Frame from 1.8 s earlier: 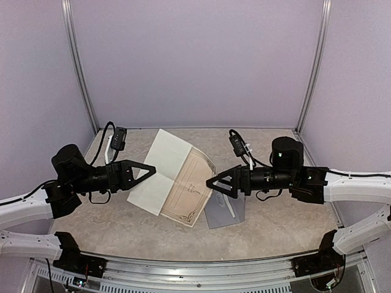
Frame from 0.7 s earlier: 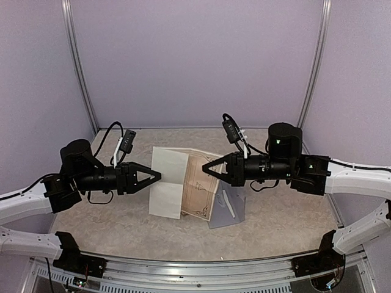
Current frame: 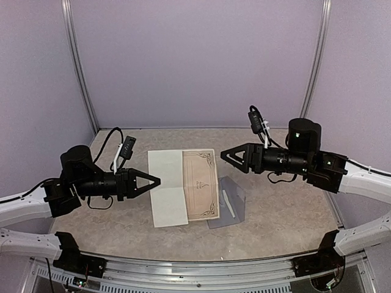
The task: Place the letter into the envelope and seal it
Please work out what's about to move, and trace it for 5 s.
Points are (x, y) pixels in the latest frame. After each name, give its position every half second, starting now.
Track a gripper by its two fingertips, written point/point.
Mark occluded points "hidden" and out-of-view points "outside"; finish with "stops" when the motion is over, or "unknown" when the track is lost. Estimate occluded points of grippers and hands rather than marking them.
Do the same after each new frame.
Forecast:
cream paper letter: (184, 187) (188, 186) (185, 186) (176, 189) (178, 188) (183, 176) (187, 186) (195, 192) (204, 199) (207, 175) (209, 177)
robot's left gripper: (159, 181)/(159, 181) (161, 179)/(161, 179) (165, 180)/(165, 180) (167, 181)/(167, 181) (169, 182)/(169, 182) (172, 184)/(172, 188) (176, 197)/(176, 197) (184, 214)/(184, 214) (180, 202)/(183, 211) (185, 193)/(185, 201) (186, 192)/(186, 192)
robot's right gripper: (222, 154)/(230, 153) (230, 174)/(241, 176) (204, 185)/(208, 180) (187, 192)/(190, 188) (182, 188)/(182, 188) (187, 177)/(187, 177) (193, 180)/(196, 177) (202, 186)/(203, 180) (214, 178)/(214, 178) (229, 155)/(229, 155) (232, 159)/(232, 158)

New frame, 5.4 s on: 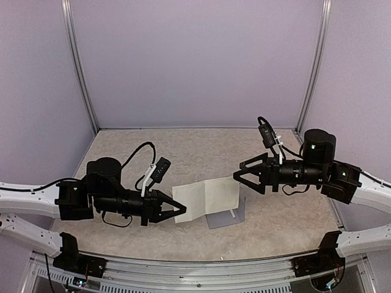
cream paper letter: (206, 199) (209, 218) (210, 232) (211, 232) (235, 203) (242, 194) (242, 195) (239, 196) (238, 195) stops
robot's left gripper: (185, 209)/(185, 209) (183, 230)/(183, 230) (184, 235)/(184, 235) (185, 234)/(185, 234) (184, 195)/(191, 200) (200, 195)/(210, 193) (201, 202)/(211, 201) (201, 204)/(211, 203) (203, 203)/(211, 202) stops
robot's right gripper: (234, 175)/(240, 166) (217, 214)/(216, 203) (207, 224)/(205, 218) (207, 228)/(207, 228) (230, 193)/(230, 193) (242, 185)/(242, 186) (242, 188)/(242, 188) (241, 190)/(241, 190) (240, 190)/(240, 191) (237, 190)/(237, 190) (231, 193)/(231, 193)

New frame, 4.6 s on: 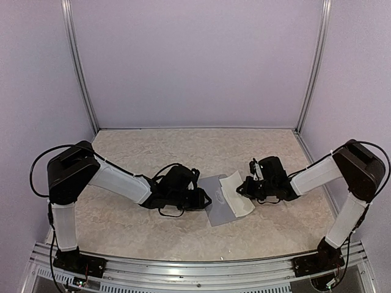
cream paper letter: (236, 195) (236, 197) (236, 197) (237, 194) (238, 190) (241, 185) (247, 181) (252, 173) (253, 172) (249, 169) (244, 164)
grey envelope: (223, 199) (224, 200) (224, 200) (224, 196) (224, 192) (225, 187) (230, 184) (232, 177) (236, 176) (234, 174) (229, 170)
robot's left gripper: (203, 203)/(211, 202) (204, 202)/(211, 201) (204, 202)/(210, 201) (199, 204)/(209, 202) (193, 198)/(204, 194) (205, 188)/(210, 187) (211, 187)/(211, 187) (212, 180)/(212, 181) (216, 182)/(216, 182) (216, 180)/(217, 180) (213, 174)/(213, 174)
robot's right gripper: (237, 190)/(237, 190) (231, 193)/(231, 193) (231, 194)/(231, 194) (234, 191)/(234, 191) (233, 185)/(233, 185) (235, 180)/(235, 180) (240, 176)/(240, 176) (248, 167)/(248, 167) (250, 165)/(250, 165) (241, 165)/(241, 165) (247, 162)/(248, 161)

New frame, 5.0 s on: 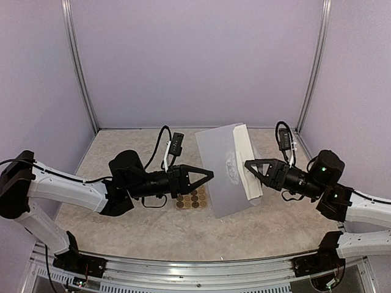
cream paper letter: (243, 164) (241, 164) (238, 166) (235, 169) (232, 166) (231, 164) (226, 167) (221, 172) (221, 175) (236, 199) (236, 213)
grey envelope: (229, 170) (228, 169) (229, 170) (229, 171) (227, 167) (226, 166) (224, 169) (220, 173) (221, 176) (236, 199) (236, 213)
robot's left gripper: (212, 174)/(212, 174) (210, 174)/(210, 174) (210, 174)/(211, 175) (212, 175)/(212, 175) (211, 171)/(211, 171) (211, 170)/(211, 170) (208, 172)/(208, 172) (200, 176)/(200, 176) (200, 178)/(201, 178) (192, 189)/(200, 190) (169, 195)/(181, 191)
robot's right gripper: (246, 163)/(247, 162) (250, 167)/(250, 167) (245, 172)/(245, 172) (242, 172)/(242, 172) (238, 171)/(238, 171) (237, 170)/(237, 170) (241, 170)/(242, 168) (254, 165)/(260, 163) (247, 169)/(247, 169) (247, 187)/(248, 188) (252, 206)/(255, 206)

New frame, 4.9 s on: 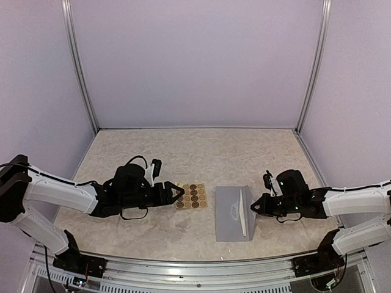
sheet of round brown stickers: (191, 196) (191, 196) (191, 196) (193, 194) (206, 179) (217, 175) (219, 187) (217, 188) (219, 192) (217, 197) (215, 200)
robot's left gripper: (172, 194)/(184, 191) (166, 200)/(177, 195) (175, 200)/(181, 197) (182, 194)/(183, 194) (193, 171)/(193, 171) (200, 185)/(200, 185) (199, 190)/(199, 190) (194, 186)/(197, 192) (181, 155)/(186, 160) (202, 177)/(207, 182) (204, 179)/(209, 184)
robot's right gripper: (252, 207)/(252, 207) (251, 197)/(265, 201) (255, 191)/(269, 195) (255, 186)/(269, 190) (242, 177)/(248, 174) (239, 177)/(230, 162) (221, 174)/(219, 171) (219, 171)/(219, 170) (219, 175)/(219, 175) (214, 183)/(214, 183) (211, 189)/(211, 188)

